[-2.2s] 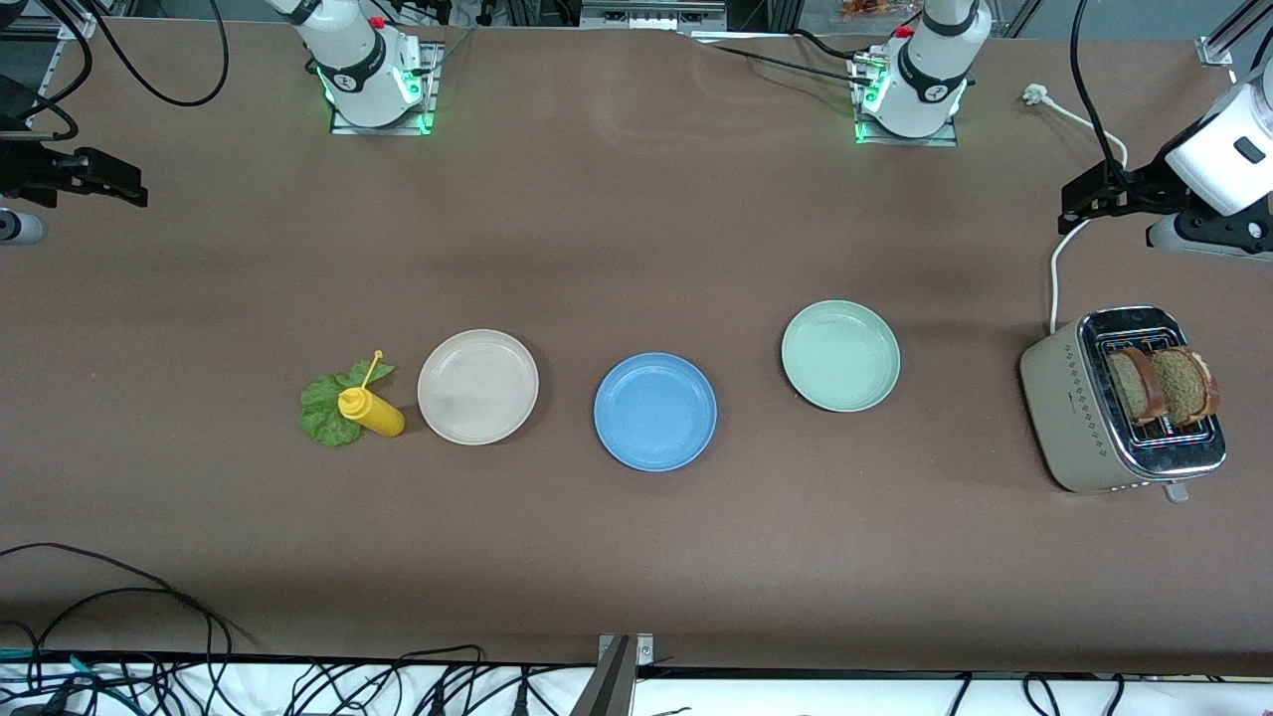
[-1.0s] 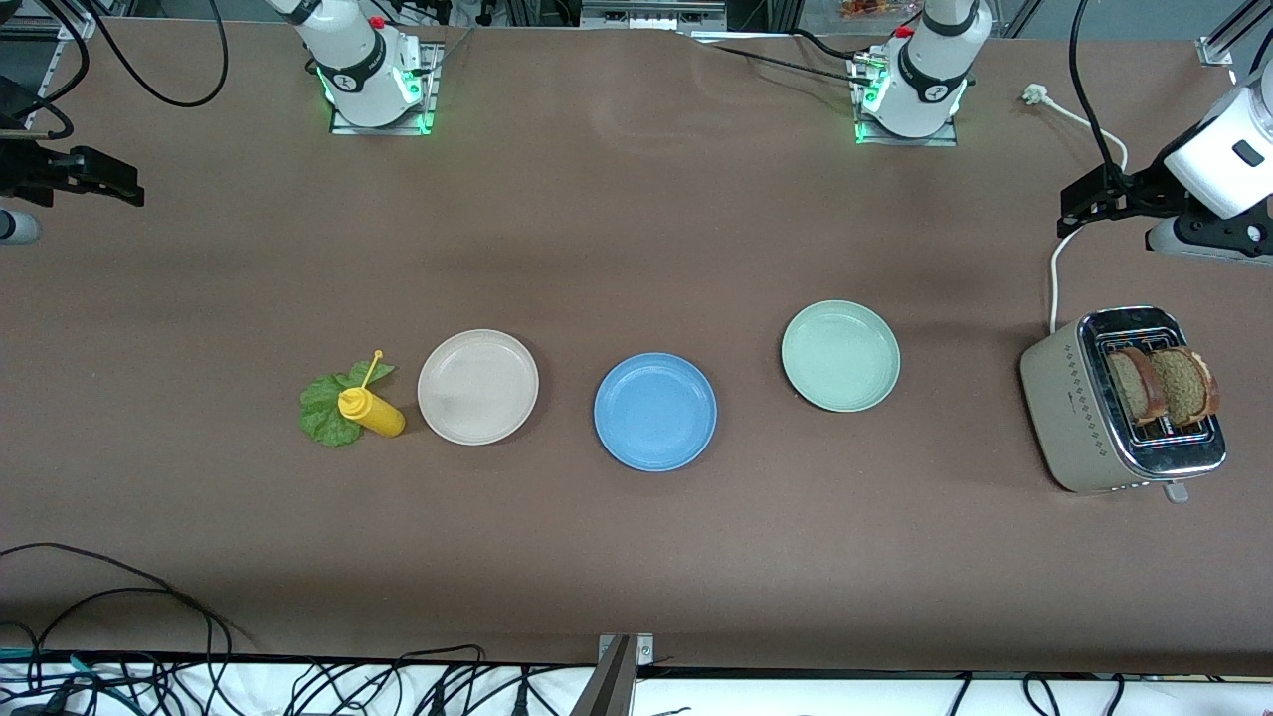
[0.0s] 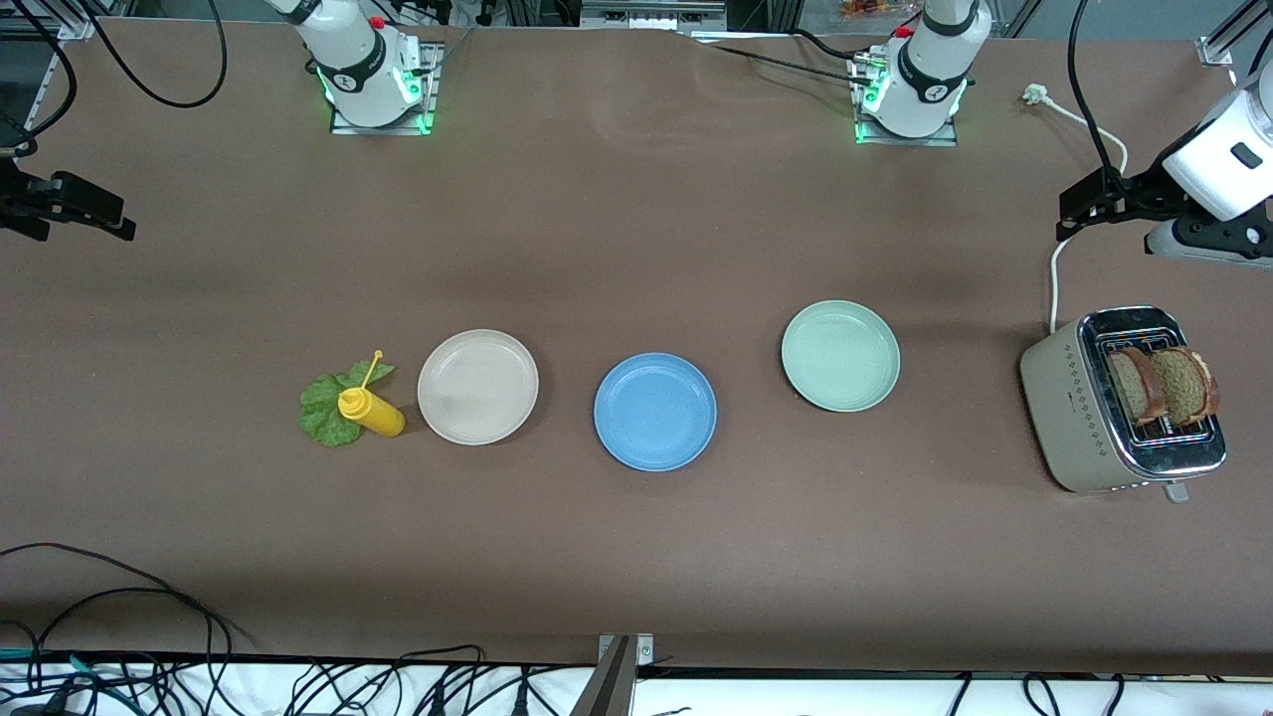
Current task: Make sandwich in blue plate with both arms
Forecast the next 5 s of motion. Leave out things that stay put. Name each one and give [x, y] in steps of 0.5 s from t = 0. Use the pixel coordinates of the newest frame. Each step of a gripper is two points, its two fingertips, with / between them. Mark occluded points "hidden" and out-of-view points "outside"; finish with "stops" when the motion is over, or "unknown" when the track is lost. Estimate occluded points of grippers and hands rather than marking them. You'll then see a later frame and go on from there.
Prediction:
robot's left gripper: [1062, 233]/[1142, 245] [1062, 235]/[1143, 246] [1071, 253]/[1152, 263] [1097, 286]/[1177, 291] [1126, 329]/[1203, 328] [1135, 356]/[1209, 353] [1125, 383]/[1194, 380] [1115, 388]/[1182, 386] [1122, 390]/[1146, 389] [1133, 389]/[1139, 389] [1152, 392]/[1157, 392]

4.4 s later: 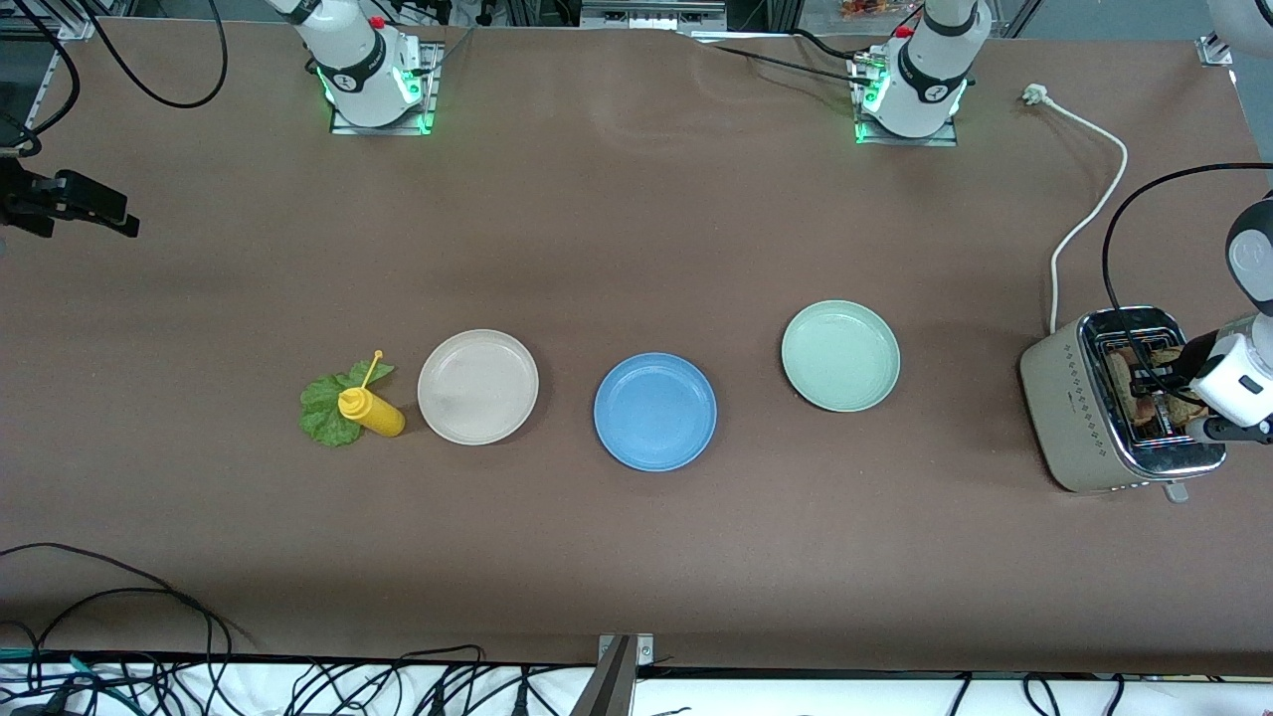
slice of bread: [1132, 388] [1148, 388] [1165, 388] [1192, 377] [1131, 374] [1022, 366] [912, 355] [803, 356] [701, 370] [648, 389] [638, 404]
robot's left gripper: [1133, 389]/[1139, 389] [1144, 391]/[1150, 391] [1193, 384]/[1199, 384] [1228, 363]/[1235, 363] [1167, 361]/[1174, 362] [1048, 357]/[1055, 358] [929, 347]/[934, 348] [815, 351]/[820, 353] [718, 371]/[722, 372] [652, 383]/[656, 384] [649, 399]/[653, 400]

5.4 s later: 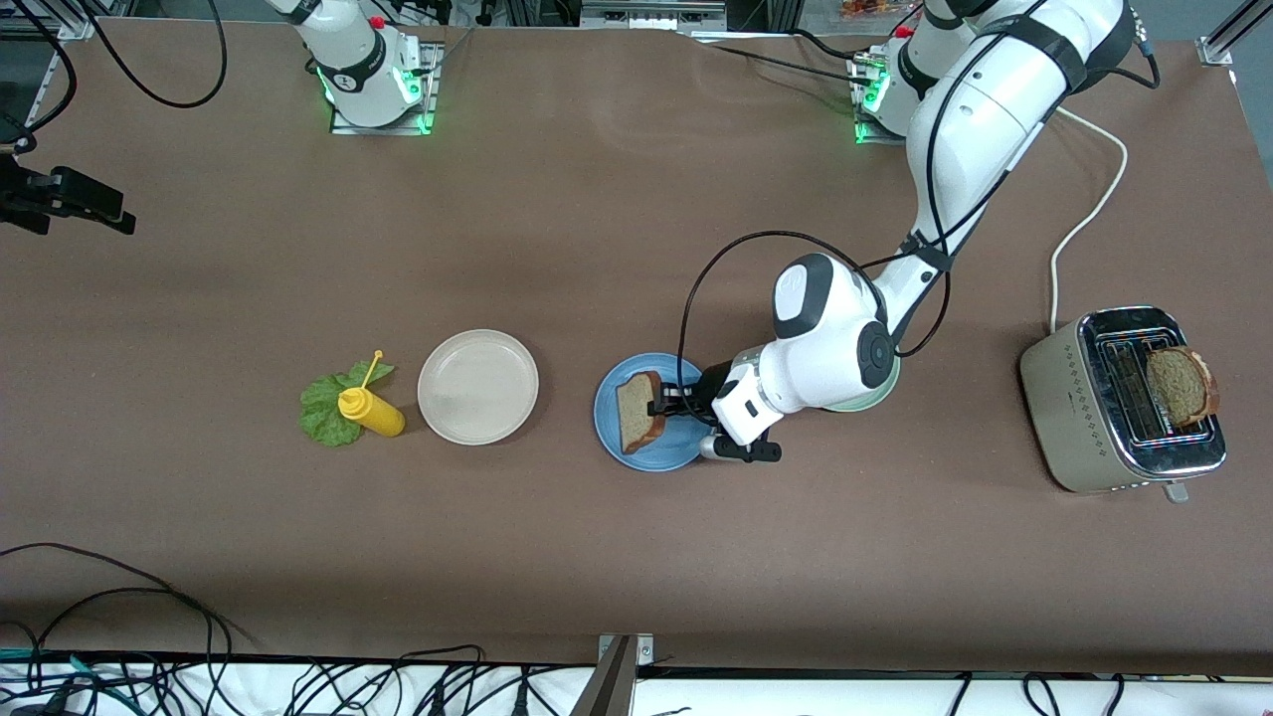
robot's left gripper: [649, 407]/[658, 408] [656, 419]/[700, 429] [689, 404]/[743, 416] [781, 377]/[845, 389] [858, 333]/[932, 340] [945, 283]/[1026, 292] [1039, 252]/[1123, 264] [1051, 227]/[1135, 240] [1060, 226]/[1141, 239] stops
robot's right gripper: [50, 226]/[129, 226] [49, 226]/[129, 226] [52, 224]/[130, 224] [52, 226]/[129, 220] [65, 233]/[140, 226] [68, 236]/[143, 228] [70, 237]/[145, 229] [107, 251]/[182, 238] [122, 303]/[196, 291] [186, 386]/[252, 372] [230, 418]/[285, 404]

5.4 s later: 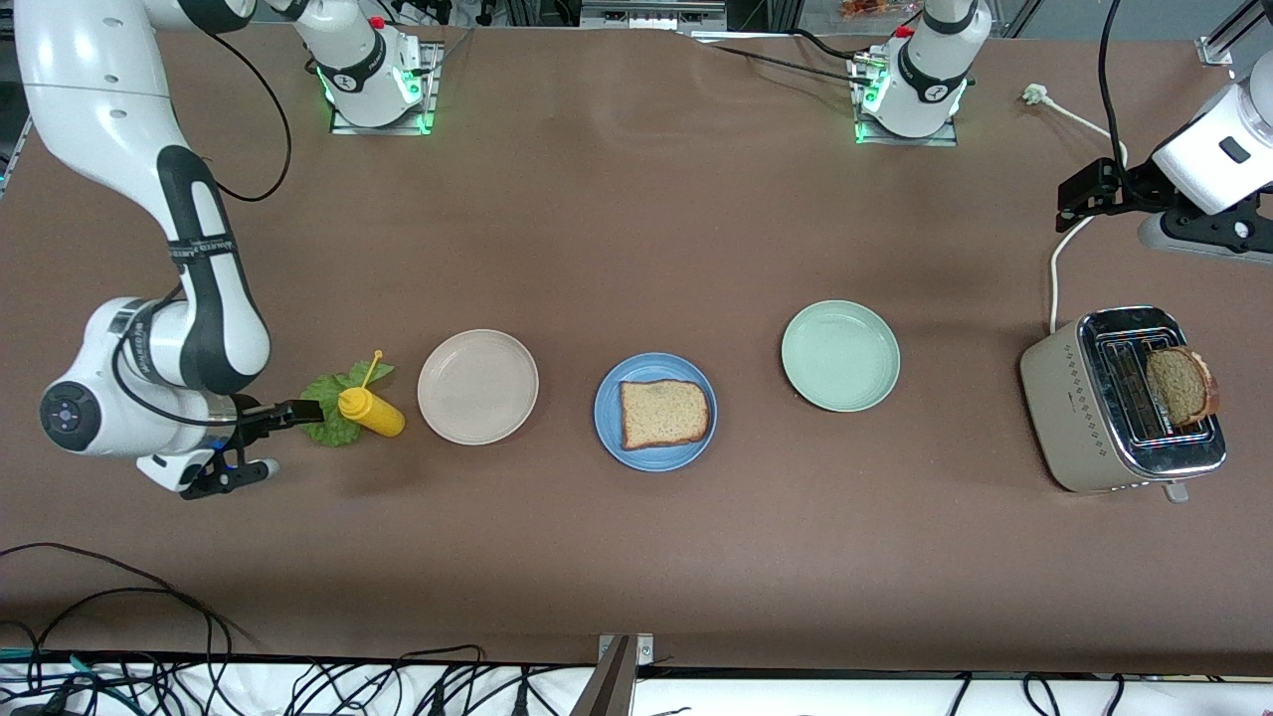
green lettuce leaf: [338, 404] [338, 404] [342, 400] [328, 389] [313, 378] [300, 363] [326, 333] [415, 332] [512, 352] [595, 345] [650, 361]
robot's left gripper: [1062, 224]/[1143, 238] [1062, 225]/[1144, 238] [1062, 225]/[1144, 238] [1062, 225]/[1144, 238] [1062, 225]/[1144, 238] [1062, 226]/[1143, 239] [1062, 226]/[1143, 240] [1064, 229]/[1145, 242] [1071, 234]/[1152, 246] [1076, 239]/[1156, 250] [1083, 249]/[1163, 259]
robot's right gripper: [264, 430]/[315, 416] [290, 438]/[338, 424] [310, 434]/[342, 425] [325, 432]/[329, 431] [298, 424]/[301, 423] [276, 391]/[278, 390] [297, 359]/[300, 357] [396, 358]/[399, 357] [489, 382]/[492, 381] [577, 369]/[580, 368] [628, 379]/[630, 379]

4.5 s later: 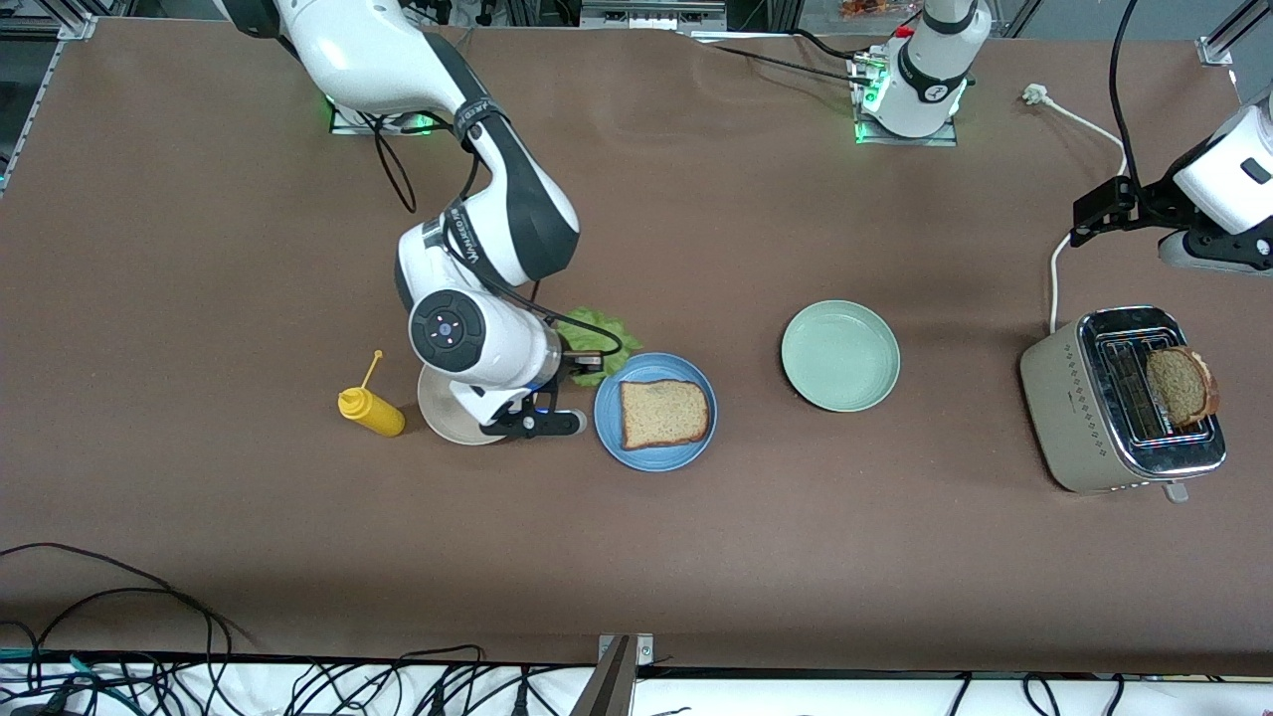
green lettuce leaf: [593, 344] [648, 360] [669, 382] [657, 404] stops
robot's right gripper: [574, 369]/[577, 369] [625, 377]/[628, 378] [652, 399]/[654, 399] [621, 425]/[624, 426] [619, 427]/[632, 429] [569, 430]/[620, 430] [486, 444]/[544, 428] [406, 431]/[461, 398] [329, 424]/[372, 374] [283, 429]/[312, 370] [277, 429]/[291, 367]

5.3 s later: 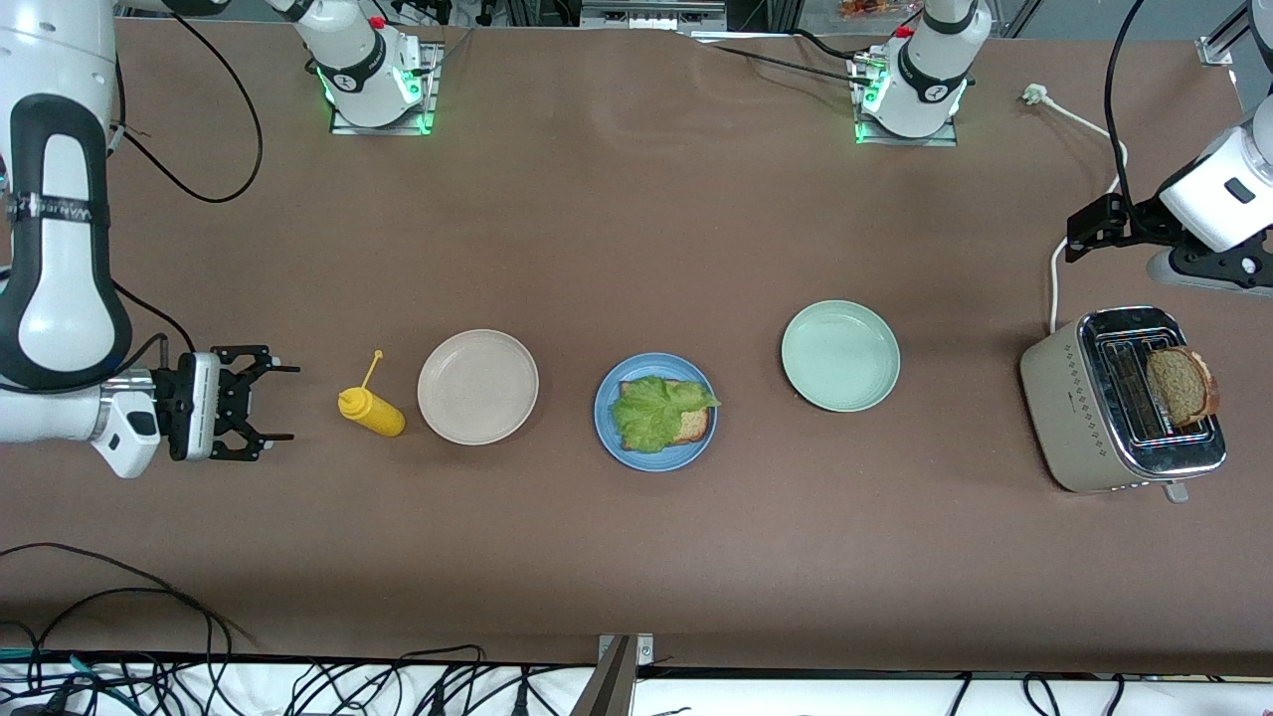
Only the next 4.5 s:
yellow mustard bottle: [370, 410] [370, 410] [373, 412] [376, 415] [378, 420] [382, 434] [393, 437] [432, 431] [508, 416] [523, 388]
robot's right gripper: [288, 433]/[295, 371] [321, 441]/[321, 384] [337, 446]/[337, 392] [371, 456]/[371, 403] [387, 459]/[388, 412] [393, 453]/[394, 432] [394, 447]/[396, 431] [412, 431]/[415, 420] [459, 415]/[463, 404] [492, 390]/[495, 380]

